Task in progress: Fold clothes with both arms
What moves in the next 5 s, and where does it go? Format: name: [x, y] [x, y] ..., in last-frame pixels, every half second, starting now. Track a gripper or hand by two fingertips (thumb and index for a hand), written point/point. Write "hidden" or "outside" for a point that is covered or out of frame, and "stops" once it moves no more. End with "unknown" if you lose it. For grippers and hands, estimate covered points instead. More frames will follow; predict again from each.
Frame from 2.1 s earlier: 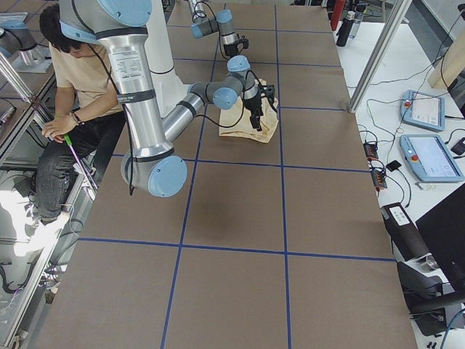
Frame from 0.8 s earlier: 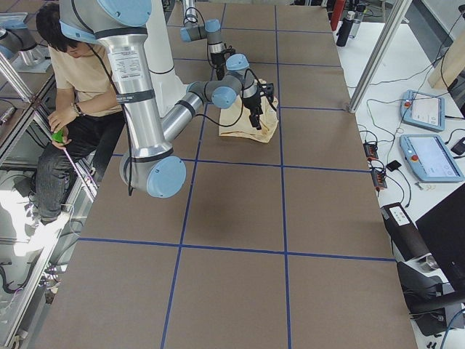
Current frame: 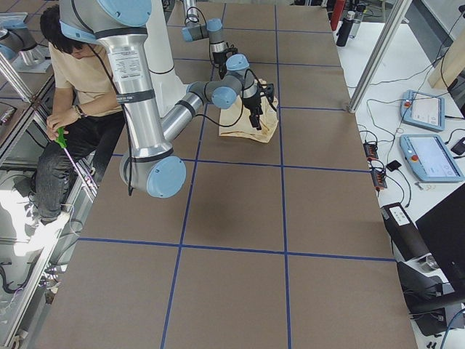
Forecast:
pale yellow shirt: [248, 111] [252, 106] [255, 102] [260, 99] [267, 97] [275, 95] [275, 95] [275, 95] [274, 96] [271, 98] [269, 100]
robot's left gripper: [226, 85]/[225, 87] [229, 85]/[229, 85] [254, 76]/[254, 76] [287, 71]/[287, 72] [306, 76]/[306, 76] [304, 72]/[303, 77] [301, 66]/[299, 74] stops
robot's right gripper: [261, 115]/[260, 129] [261, 115]/[259, 129] [261, 115]/[260, 129] [261, 114]/[259, 128] [262, 111]/[260, 125] [265, 103]/[263, 116] [270, 99]/[266, 110] [262, 105]/[260, 111] [260, 109]/[258, 113] [257, 113]/[257, 113] [245, 115]/[245, 115]

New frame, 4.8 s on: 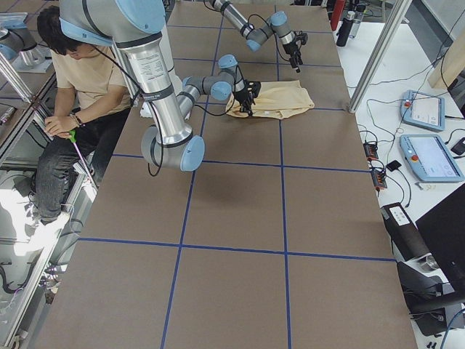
hand on the left: [68, 135]/[62, 137] [69, 138]/[65, 141] [70, 141]/[68, 145] [72, 141]/[71, 145] [74, 140]/[73, 144] stops
hand on the right: [47, 121]/[46, 130] [54, 126]/[52, 134] [60, 130]/[57, 137] [64, 131]/[61, 139] [67, 132]/[64, 139] [69, 132]/[66, 139] [71, 132]/[69, 139] [73, 132]/[71, 139] stops
robot's right gripper: [251, 115]/[251, 115] [242, 114]/[241, 116] [247, 98]/[246, 109] [253, 95]/[252, 104] [259, 98]/[258, 105] [260, 100]/[260, 105] [259, 102]/[259, 104] [258, 105]/[258, 105] [257, 112]/[257, 112] [257, 120]/[257, 120] [262, 111]/[261, 120]

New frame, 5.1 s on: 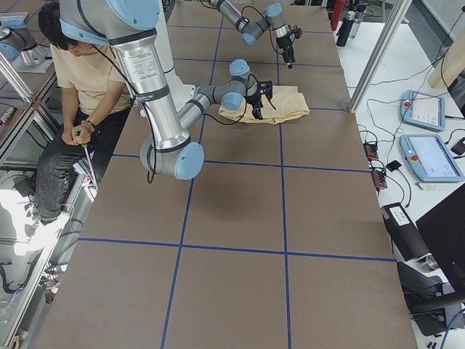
hand on the right: [75, 131]/[73, 139] [75, 131]/[74, 139] [76, 131]/[74, 139] [76, 131]/[74, 139] [76, 130]/[75, 139] [76, 130]/[75, 139] [76, 130]/[74, 139] [71, 128]/[69, 135] [70, 126]/[68, 133] stops
robot's left gripper: [293, 64]/[291, 70] [263, 64]/[261, 68] [236, 77]/[235, 81] [227, 83]/[227, 87] [226, 86]/[226, 88] [228, 85]/[228, 88] [230, 85]/[230, 87] stops
robot's right gripper: [261, 109]/[261, 119] [253, 105]/[251, 119] [250, 105]/[247, 120] [250, 105]/[247, 120] [250, 105]/[247, 120] [250, 105]/[247, 120] [250, 105]/[247, 119] [250, 105]/[247, 120] [249, 104]/[247, 119] [243, 104]/[240, 118] [240, 109]/[236, 121]

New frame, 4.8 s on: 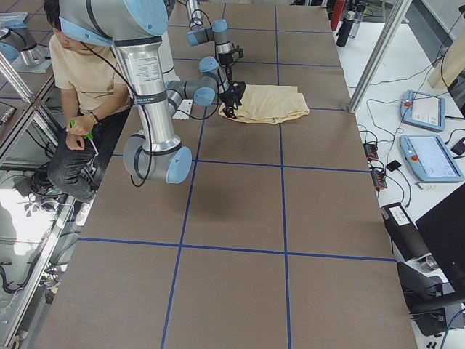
pale yellow shirt: [264, 104] [264, 104] [264, 104] [264, 104] [264, 104] [264, 104] [264, 103] [254, 100] [245, 98] [243, 98] [249, 100]
robot's left gripper: [232, 88]/[232, 88] [232, 88]/[232, 88] [232, 87]/[232, 87] [232, 87]/[232, 87] [232, 87]/[232, 88] [232, 87]/[232, 87] [232, 85]/[232, 85] [226, 71]/[226, 71] [217, 59]/[217, 59] [228, 72]/[228, 72] [247, 71]/[247, 71]
robot's right gripper: [240, 106]/[236, 119] [240, 111]/[236, 122] [242, 112]/[238, 121] [241, 115]/[239, 120] [241, 116]/[239, 121] [240, 118]/[240, 120] [240, 116]/[240, 116] [226, 103]/[226, 103] [215, 94]/[215, 94] [230, 101]/[230, 101] [245, 103]/[245, 103]

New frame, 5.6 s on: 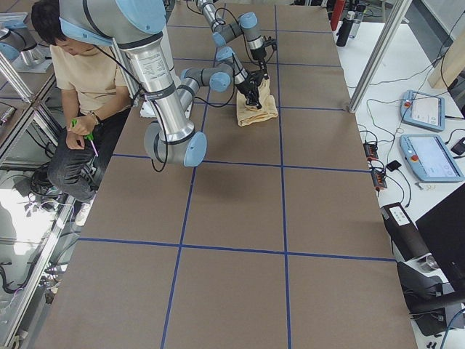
pale yellow shirt: [256, 103] [256, 103] [256, 104] [257, 104] [258, 105] [259, 106] [261, 107] [262, 107] [262, 107] [262, 106] [266, 108]
hand on the left: [83, 144]/[81, 149] [83, 144]/[81, 149] [83, 144]/[81, 149] [83, 144]/[81, 149] [83, 144]/[81, 149] [84, 144]/[81, 149] [84, 121]/[80, 127] [97, 96]/[97, 101] [112, 73]/[117, 77] [117, 74]/[121, 78] [119, 73]/[123, 77]
hand on the right: [72, 122]/[69, 129] [73, 122]/[70, 130] [73, 123]/[70, 130] [74, 123]/[71, 130] [75, 124]/[72, 131] [75, 124]/[73, 132] [76, 126]/[74, 133] [70, 125]/[68, 133] [62, 124]/[60, 132] [59, 125]/[57, 132] [56, 125]/[54, 132]
robot's left gripper: [267, 80]/[267, 80] [273, 74]/[273, 78] [277, 64]/[274, 71] stops
robot's right gripper: [260, 108]/[260, 108] [267, 94]/[264, 103] [255, 94]/[254, 104] [254, 100]/[255, 106] [264, 104]/[264, 106] [281, 111]/[281, 111] [285, 100]/[287, 106] [274, 92]/[274, 103] [263, 95]/[263, 104] [265, 100]/[265, 100] [278, 103]/[278, 103]

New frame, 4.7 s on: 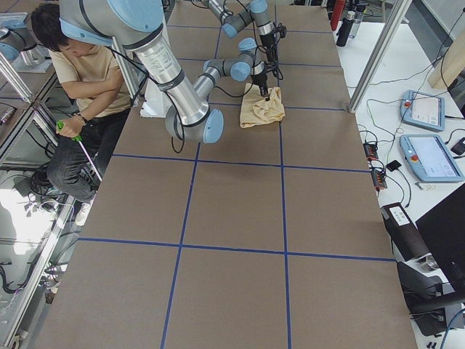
robot's left gripper: [276, 62]/[274, 69] [276, 62]/[274, 69] [275, 60]/[273, 67] [276, 42]/[271, 50] [282, 13]/[275, 21] outside/[271, 2] outside outside outside outside outside
robot's right gripper: [268, 100]/[268, 100] [281, 104]/[282, 106] [287, 96]/[289, 107] [290, 106]/[293, 119] [291, 140]/[297, 157] [264, 206]/[270, 229] [243, 222]/[245, 248] [243, 217]/[245, 243] [236, 221]/[237, 247] stops

